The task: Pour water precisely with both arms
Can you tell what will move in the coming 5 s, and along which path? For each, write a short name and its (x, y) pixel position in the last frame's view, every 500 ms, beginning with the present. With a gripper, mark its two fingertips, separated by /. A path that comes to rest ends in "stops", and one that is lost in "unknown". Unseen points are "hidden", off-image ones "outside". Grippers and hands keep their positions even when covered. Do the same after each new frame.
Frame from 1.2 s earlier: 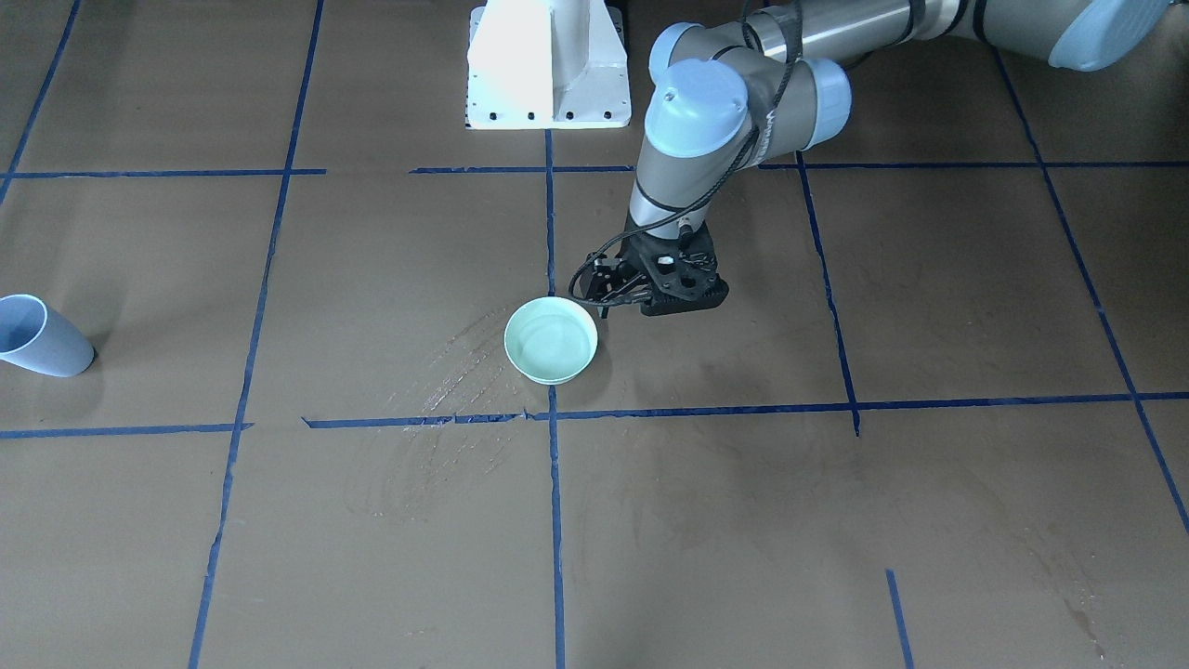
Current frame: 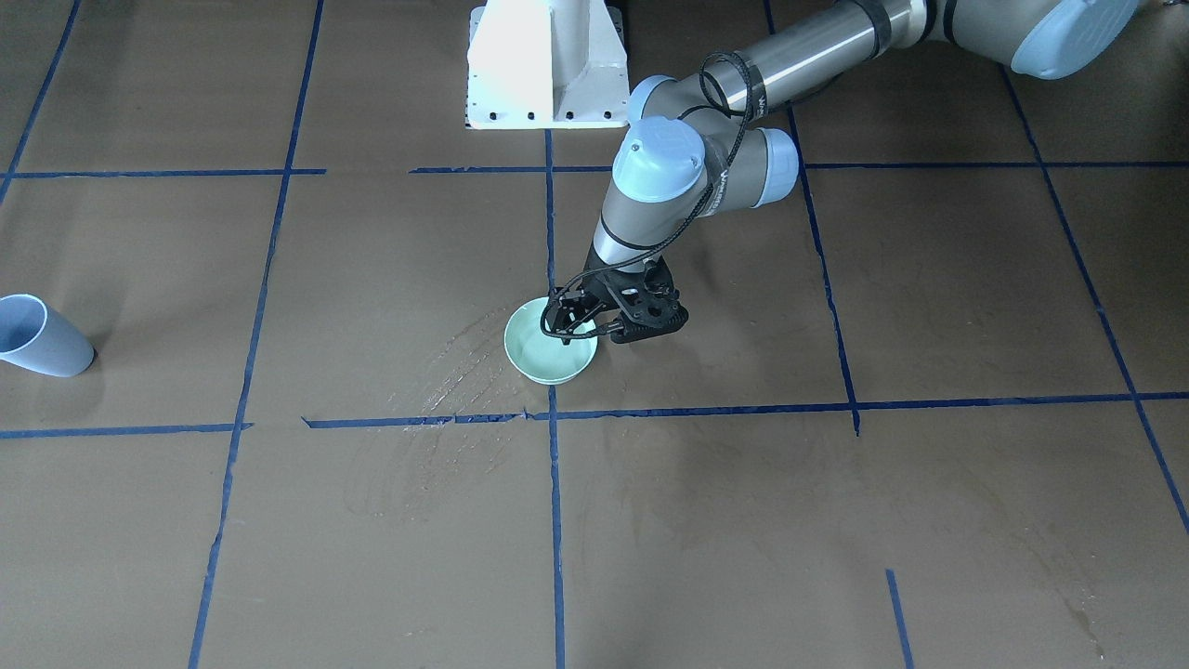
pale green bowl: (550, 340) (550, 339) (550, 339) (580, 338) (676, 337) (821, 326) (924, 310) (985, 295) (981, 297) (973, 301) (965, 304)
robot's left gripper: (617, 330)/(564, 341) (600, 327)/(568, 334) (585, 331)/(584, 331) (599, 332)/(597, 332) (691, 333)/(689, 333) (848, 332)/(846, 332) (987, 309)/(985, 309) (1017, 300)/(1015, 300) (1021, 309)/(1019, 309) (1007, 308)/(1006, 307) (998, 308)/(994, 308)

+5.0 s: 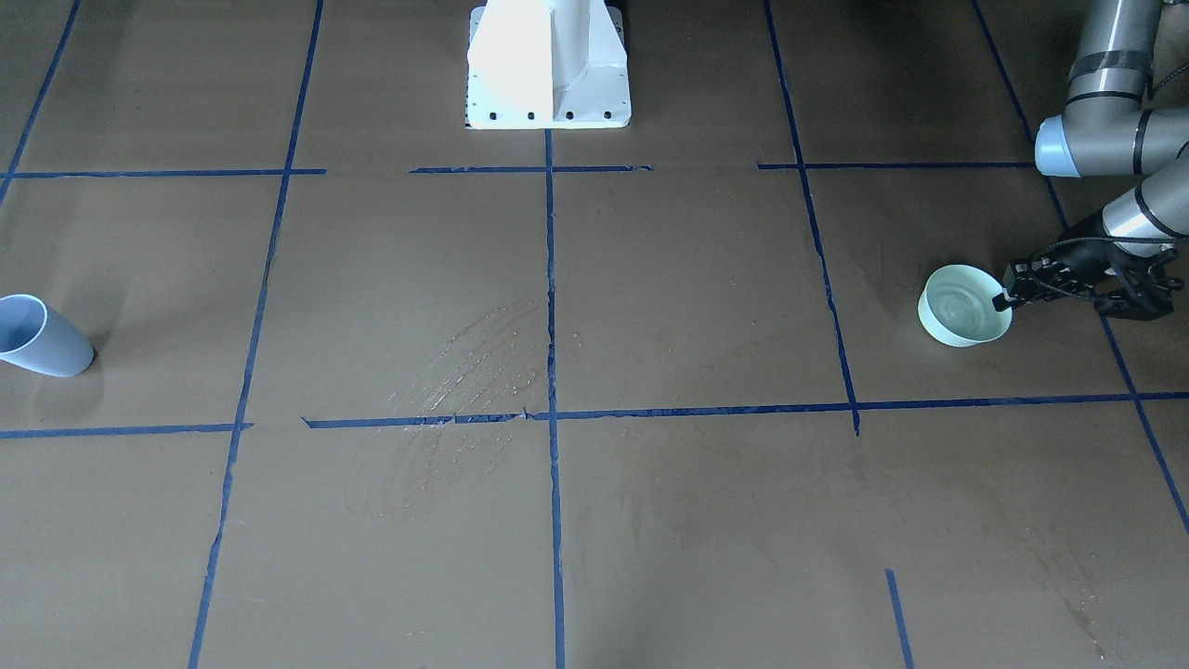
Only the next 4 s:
robot's left gripper: (998, 308)/(994, 308) (1005, 310)/(984, 307) (1039, 310)/(987, 301) (1158, 312)/(1097, 298) outside/(1175, 268) outside outside stops

